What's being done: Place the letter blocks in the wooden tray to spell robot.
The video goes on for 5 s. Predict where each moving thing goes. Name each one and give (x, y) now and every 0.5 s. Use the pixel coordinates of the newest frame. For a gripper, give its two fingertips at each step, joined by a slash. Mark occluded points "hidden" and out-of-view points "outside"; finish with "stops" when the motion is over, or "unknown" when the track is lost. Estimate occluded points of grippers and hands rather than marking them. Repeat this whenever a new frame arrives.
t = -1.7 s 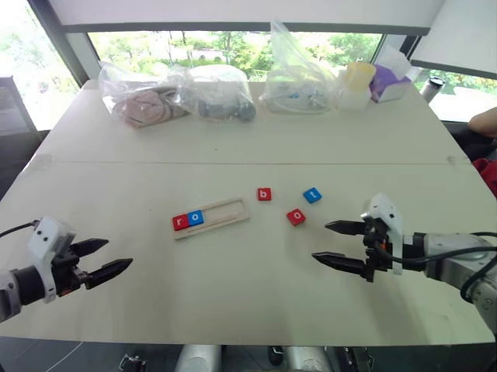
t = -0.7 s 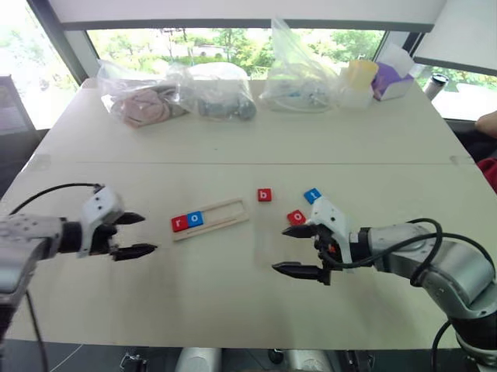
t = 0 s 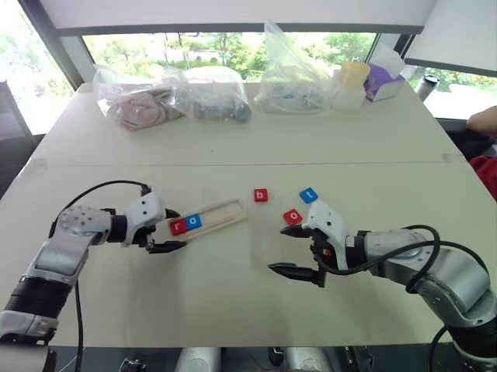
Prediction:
wooden tray: (208, 221) (223, 231) (230, 236) (225, 235) (222, 235) (217, 235) (216, 235) stops
red letter r block: (178, 226) (192, 230) (198, 232) (194, 233) (191, 233) (187, 234) (186, 234) (185, 234) stops
blue letter o block: (193, 222) (208, 228) (215, 232) (211, 232) (207, 232) (203, 232) (201, 232) stops
red letter b block: (261, 195) (261, 195) (259, 194) (254, 194) (251, 193) (253, 190) (260, 189) (259, 188) (281, 194) (314, 212) (306, 226)
red letter o block: (293, 217) (293, 217) (291, 216) (285, 215) (282, 214) (278, 213) stops
blue letter t block: (308, 195) (309, 195) (307, 194) (302, 193) (300, 192) hidden (290, 191) hidden hidden (289, 190) (288, 190)
left gripper: (181, 215)/(187, 243) (196, 219)/(197, 248) (201, 220)/(198, 250) (186, 214)/(187, 247) (177, 208)/(185, 240) (187, 204)/(197, 235) (194, 204)/(204, 235) (192, 210)/(202, 239) (194, 208)/(204, 239) (198, 207)/(208, 239) (203, 209)/(210, 243)
right gripper: (280, 231)/(268, 265) (293, 222)/(278, 253) (294, 203)/(275, 227) (274, 182)/(250, 197) (255, 184)/(236, 193) (264, 184)/(253, 189) (279, 181)/(263, 189) (266, 184)/(247, 193) (287, 191)/(274, 195) (321, 206)/(299, 208) (318, 218)/(293, 231)

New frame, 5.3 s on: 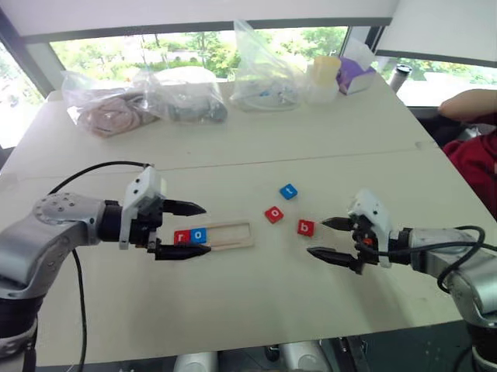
red letter b block: (306, 228) (307, 227) (293, 225) (224, 222) (217, 234) (216, 230) stops
left gripper: (207, 212)/(211, 249) (203, 213)/(211, 249) (186, 216)/(198, 249) (156, 235)/(170, 266) (158, 236)/(175, 267) (161, 233)/(177, 264) (164, 232)/(180, 263) (165, 233)/(182, 263) (168, 234)/(184, 263) (195, 203)/(209, 237) (194, 207)/(207, 238)
right gripper: (321, 222)/(307, 249) (312, 217)/(306, 243) (293, 218)/(290, 233) (224, 214)/(223, 231) (216, 223)/(215, 243) (213, 214)/(214, 247) (210, 209)/(210, 243) (203, 202)/(202, 234) (209, 188)/(202, 220) (283, 185)/(259, 206) (284, 197)/(262, 215)

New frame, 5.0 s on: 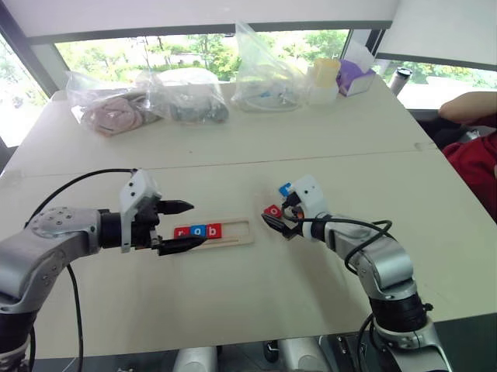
red letter o block: (273, 212) (276, 210) (307, 219) (308, 219) (309, 219) (310, 219) (248, 206) (231, 226) (227, 229) stops
left gripper: (194, 207)/(207, 238) (193, 210)/(207, 241) (201, 205)/(212, 237) (196, 209)/(205, 244) (192, 214)/(198, 250) (186, 216)/(193, 253) (177, 224)/(185, 262) (176, 233)/(184, 272) (179, 230)/(187, 267) (181, 227)/(189, 263) (191, 203)/(200, 239)
right gripper: (284, 197)/(262, 215) (282, 203)/(269, 212) (313, 219)/(299, 222) (310, 213)/(301, 227) (306, 207)/(303, 231) (303, 212)/(304, 229) (243, 197)/(240, 215) (226, 219)/(225, 237) (222, 222)/(221, 239) (221, 208)/(223, 243) (289, 170)/(267, 189)

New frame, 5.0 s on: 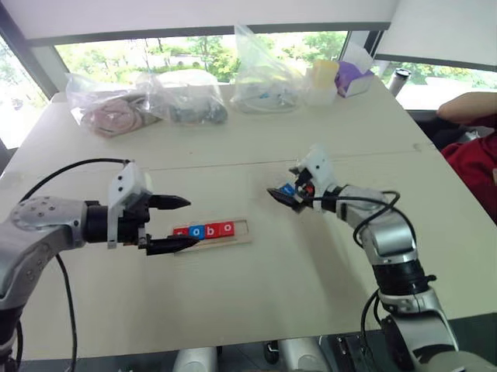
blue letter t block: (287, 191) (289, 193) (310, 195) (310, 219) (313, 222) (312, 220) (287, 219) (249, 220) stops
left gripper: (191, 203)/(200, 239) (193, 202)/(203, 234) (194, 202)/(204, 235) (201, 202)/(210, 234) (210, 203)/(217, 239) (199, 211)/(208, 247) (182, 217)/(192, 252) (172, 226)/(181, 262) (178, 225)/(187, 259) (183, 223)/(194, 256) (185, 222)/(196, 255)
right gripper: (289, 170)/(267, 189) (286, 184)/(273, 193) (313, 192)/(299, 195) (320, 206)/(287, 210) (312, 196)/(302, 228) (313, 204)/(312, 229) (284, 210)/(283, 227) (246, 212)/(246, 229) (243, 213)/(243, 230) (240, 213)/(240, 231) (244, 214)/(244, 231)

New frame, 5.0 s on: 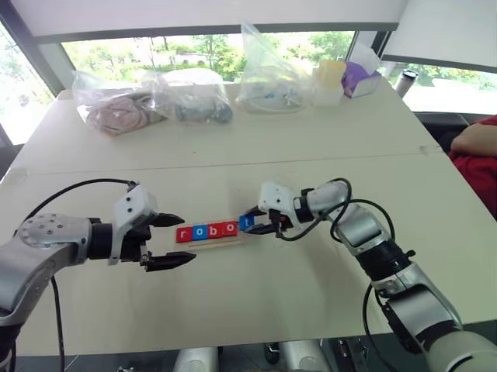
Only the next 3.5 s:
wooden tray: (214, 234) (214, 235) (214, 235) (213, 235) (211, 234) (210, 234) (207, 234) (204, 234)
red letter r block: (184, 234) (183, 235) (183, 235) (182, 234) (180, 234) (179, 234) (176, 234) (173, 235)
blue letter o block: (200, 232) (199, 232) (199, 232) (198, 232) (196, 232) (194, 232) (192, 233) (189, 233)
red letter b block: (215, 230) (214, 231) (214, 231) (213, 230) (211, 231) (210, 231) (207, 231) (204, 232)
red letter o block: (230, 229) (229, 229) (228, 229) (228, 229) (226, 229) (224, 229) (222, 229) (219, 229)
blue letter t block: (246, 222) (244, 227) (244, 227) (243, 228) (241, 228) (239, 229) (237, 229) (234, 229)
right gripper: (244, 214)/(244, 231) (240, 219)/(240, 236) (238, 201)/(237, 234) (246, 194)/(245, 227) (251, 198)/(250, 231) (254, 198)/(252, 231) (250, 196)/(248, 230) (248, 195)/(245, 229)

